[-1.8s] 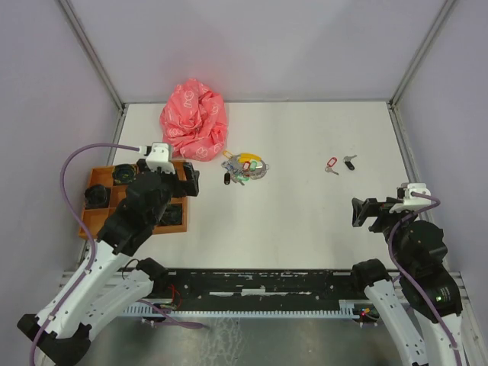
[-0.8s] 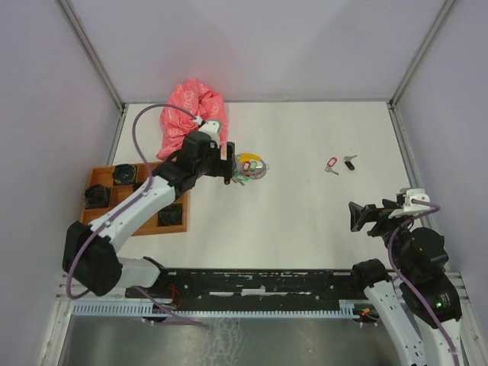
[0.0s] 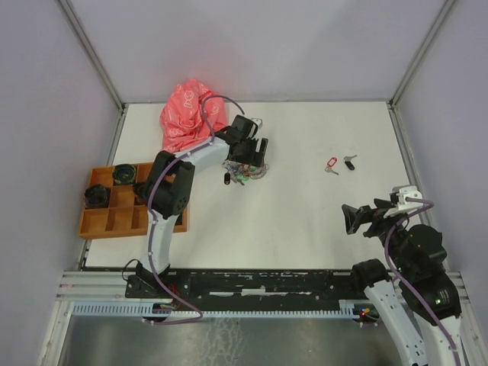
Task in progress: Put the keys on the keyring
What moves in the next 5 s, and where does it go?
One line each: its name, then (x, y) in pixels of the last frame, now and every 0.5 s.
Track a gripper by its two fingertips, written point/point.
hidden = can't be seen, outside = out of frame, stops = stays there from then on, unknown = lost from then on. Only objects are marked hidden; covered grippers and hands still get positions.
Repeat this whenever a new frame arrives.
large keyring with colorful tagged keys: (246, 168) (249, 192) (255, 218) (256, 227) (254, 226) (253, 227) (252, 227) (252, 226) (252, 226) (252, 216) (250, 214)
robot's left gripper: (245, 162)/(263, 166) (246, 182)/(261, 184) (259, 217)/(271, 217) (248, 211)/(261, 211) (242, 216)/(254, 218) (247, 225)/(257, 228) (242, 214)/(254, 217) (248, 214)/(260, 217) (245, 218)/(256, 220) (239, 191)/(250, 193) (234, 192)/(247, 197)
robot's right gripper: (344, 204)/(372, 198) (322, 206)/(347, 198) (297, 208)/(313, 203) (281, 223)/(290, 219) (278, 237)/(285, 233) (276, 222)/(280, 220) (277, 216)/(283, 212) (273, 221)/(278, 218) (275, 219)/(275, 219) (267, 197)/(267, 197) (261, 198)/(261, 198)

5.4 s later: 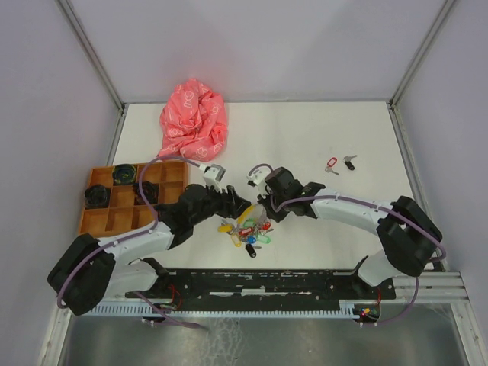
robot's left gripper: (237, 199)/(250, 203) (244, 212)/(254, 215) (253, 209)/(262, 212) (260, 208)/(269, 210) (264, 203)/(271, 205) (263, 207)/(269, 208) (259, 209)/(265, 210) (257, 211)/(262, 212) stops
robot's right gripper: (269, 215)/(269, 215) (273, 222)/(276, 220) (282, 218)/(286, 216) (284, 216)/(291, 212) (277, 218)/(284, 214) (273, 224)/(276, 222) (277, 219)/(278, 218) (274, 221)/(276, 220) (270, 221)/(272, 220) (268, 221)/(268, 221) (266, 219)/(266, 219)

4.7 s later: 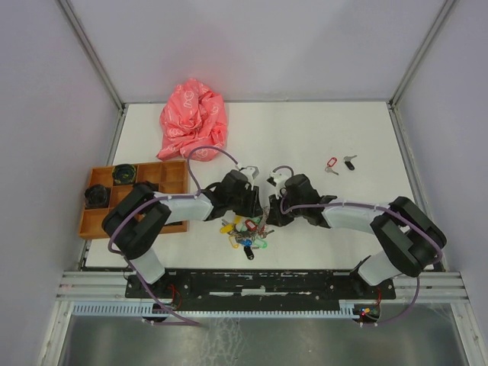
large keyring with colorful tagged keys: (246, 229) (246, 229) (246, 224) (258, 206) (262, 217) (261, 218) (260, 218) (258, 216) (254, 212) (252, 213) (249, 214)
robot's left gripper: (256, 211)/(262, 213) (252, 212)/(258, 214) (241, 200)/(247, 201) (236, 184)/(244, 190) (246, 193)/(252, 206) (255, 200)/(257, 208) (259, 204)/(260, 209) (259, 206)/(259, 206) (254, 203)/(254, 203) stops
robot's right gripper: (267, 221)/(268, 221) (267, 219)/(267, 219) (258, 203)/(258, 203) (258, 189)/(258, 189) (261, 198)/(261, 198) (260, 203)/(260, 203) (257, 204)/(257, 204) (257, 204)/(257, 204) (263, 201)/(264, 195) (259, 200)/(261, 193) (261, 197)/(264, 192)

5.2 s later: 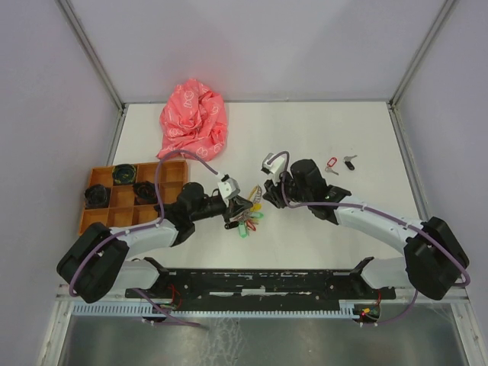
large keyring with colorful tagged keys: (248, 213) (250, 214) (252, 214) (253, 215) (254, 216) (255, 217) (256, 219) (258, 222) stops
robot's left gripper: (253, 204)/(253, 204) (252, 199)/(252, 199) (254, 203)/(254, 203) (254, 205)/(254, 205) (254, 207)/(254, 207) (255, 210)/(255, 210) (255, 208)/(255, 210) (253, 210)/(254, 215) (257, 213)/(257, 218) stops
robot's right gripper: (264, 196)/(267, 191) (260, 203)/(261, 199) (255, 206)/(256, 203) (258, 205)/(258, 202) (257, 205)/(258, 202) (256, 210)/(256, 208) (258, 210)/(258, 210) stops

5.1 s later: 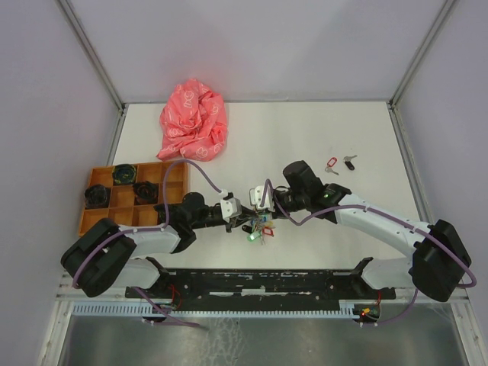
large keyring with colorful tagged keys: (258, 224) (258, 224) (258, 220) (258, 217) (259, 215) stops
key with red tag: (332, 165) (332, 165) (332, 165) (332, 165) (332, 165) (332, 165) (332, 165) (326, 169) (312, 185) (304, 209) (300, 211)
robot's left gripper: (258, 214)/(258, 215) (258, 215)/(258, 215) (255, 213)/(255, 213) (253, 209)/(253, 209) stops
robot's right gripper: (259, 213)/(259, 213) (258, 214)/(258, 214) (262, 208)/(266, 191) (289, 179)/(311, 169) (318, 159)/(336, 161) (325, 166)/(332, 168) (328, 166)/(332, 167) (328, 167)/(328, 167) (310, 186)/(310, 186) (304, 204)/(304, 204) (292, 203)/(294, 201)

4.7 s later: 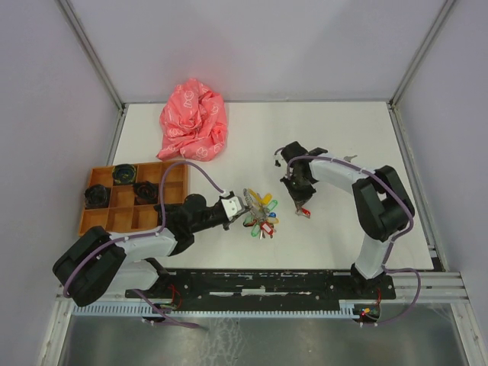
robot's right gripper: (298, 206)/(298, 206) (291, 200)/(296, 197) (297, 207)/(304, 205) (291, 202)/(297, 201) (292, 204)/(296, 204) (294, 205)/(294, 205) (294, 204)/(294, 204) (273, 207)/(273, 207) (272, 216)/(272, 216) (271, 209)/(271, 209) (266, 211)/(266, 211)

